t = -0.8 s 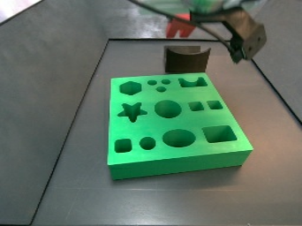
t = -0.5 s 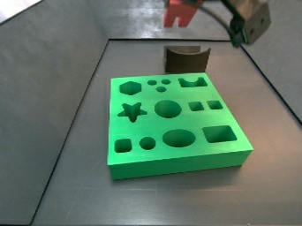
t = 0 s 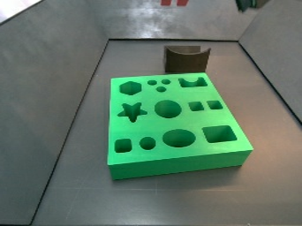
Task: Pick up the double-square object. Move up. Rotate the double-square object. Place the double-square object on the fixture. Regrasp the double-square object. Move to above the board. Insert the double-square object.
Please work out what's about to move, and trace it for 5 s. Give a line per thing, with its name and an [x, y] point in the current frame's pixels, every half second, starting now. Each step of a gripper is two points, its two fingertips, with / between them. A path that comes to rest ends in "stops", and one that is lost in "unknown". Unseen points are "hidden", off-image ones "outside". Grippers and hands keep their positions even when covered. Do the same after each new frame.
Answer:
red double-square object: [175, 1] [162, 2] [156, 3] [151, 4] [154, 5] [174, 7] [199, 12] [218, 30] [228, 47] [222, 66] [216, 75]
gripper: outside outside outside outside outside outside outside outside/[207, 3] [240, 25]/[217, 29] [233, 47]/[211, 50] [226, 48]/[204, 51]

